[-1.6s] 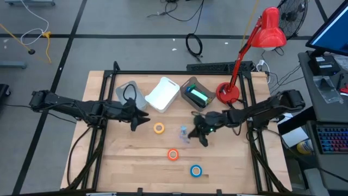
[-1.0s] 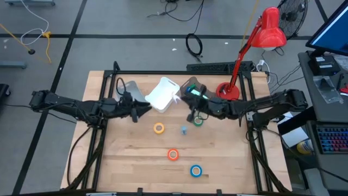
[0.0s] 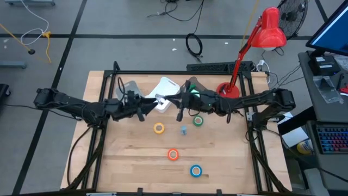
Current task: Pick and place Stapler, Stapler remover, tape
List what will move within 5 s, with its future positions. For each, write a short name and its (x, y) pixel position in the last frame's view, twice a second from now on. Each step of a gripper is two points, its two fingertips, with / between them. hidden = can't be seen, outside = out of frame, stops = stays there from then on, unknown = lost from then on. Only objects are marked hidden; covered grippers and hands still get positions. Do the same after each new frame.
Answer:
robot's left gripper: (157, 99)/(158, 103) (158, 101)/(158, 106) (159, 103)/(158, 107) (158, 102)/(157, 107) (158, 101)/(157, 106) (161, 102)/(159, 107) (160, 105)/(158, 110) (159, 108)/(159, 108) stops

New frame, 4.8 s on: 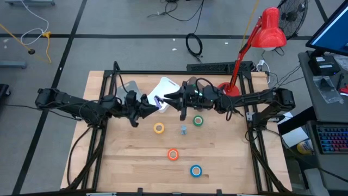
purple staple remover: (158, 101) (155, 97) (152, 93) (150, 90) hidden hidden hidden hidden hidden hidden hidden
robot's left gripper: (159, 108)/(159, 108) (159, 107)/(159, 107) (156, 102)/(156, 102) (144, 94)/(144, 94) (135, 97)/(135, 97) (131, 97)/(131, 97) (129, 102)/(129, 102) (127, 98)/(127, 98) (129, 96)/(129, 96) (129, 98)/(129, 98) (128, 98)/(130, 99)

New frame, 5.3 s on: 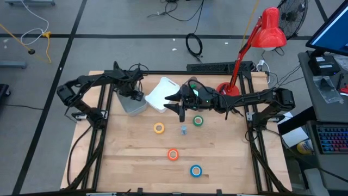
robot's left gripper: (127, 97)/(133, 99) (131, 94)/(136, 96) (150, 104)/(153, 107) (177, 122)/(178, 125) (185, 125)/(187, 128) (180, 124)/(181, 128) (180, 128)/(180, 132) stops
robot's right gripper: (164, 104)/(166, 98) (165, 107)/(166, 101) (183, 104)/(184, 99) (205, 109)/(205, 104) (211, 111)/(210, 106) stops

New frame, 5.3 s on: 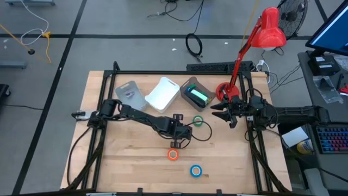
robot's left gripper: (182, 129)/(182, 132) (182, 131)/(182, 131) (172, 114)/(172, 114) (141, 98)/(141, 98) (135, 90)/(135, 90) (134, 88)/(134, 88) (126, 102)/(126, 102) (125, 100)/(125, 100) (127, 103)/(127, 103) (129, 104)/(129, 104) (127, 101)/(129, 103)

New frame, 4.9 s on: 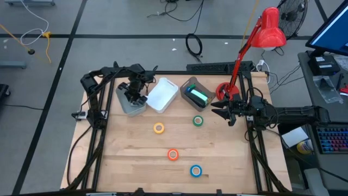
robot's left gripper: (128, 102)/(130, 104) (126, 94)/(129, 96) (148, 109)/(149, 112) (160, 129)/(160, 132) (160, 128)/(160, 131) (158, 132)/(158, 136) (160, 130)/(161, 133) (160, 130)/(161, 133) (163, 131)/(165, 133) (164, 132)/(166, 135) (163, 130)/(166, 138)

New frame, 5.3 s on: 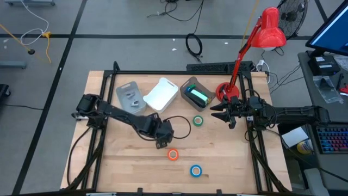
yellow tape roll: hidden hidden hidden hidden (159, 108) (156, 83) (162, 83) hidden hidden hidden hidden
robot's left gripper: (161, 125)/(164, 135) (157, 129)/(160, 137) (157, 130)/(161, 137) (159, 135)/(160, 136) (162, 114)/(163, 115) (158, 87)/(159, 87) (164, 85)/(165, 86) (167, 89)/(168, 90) stops

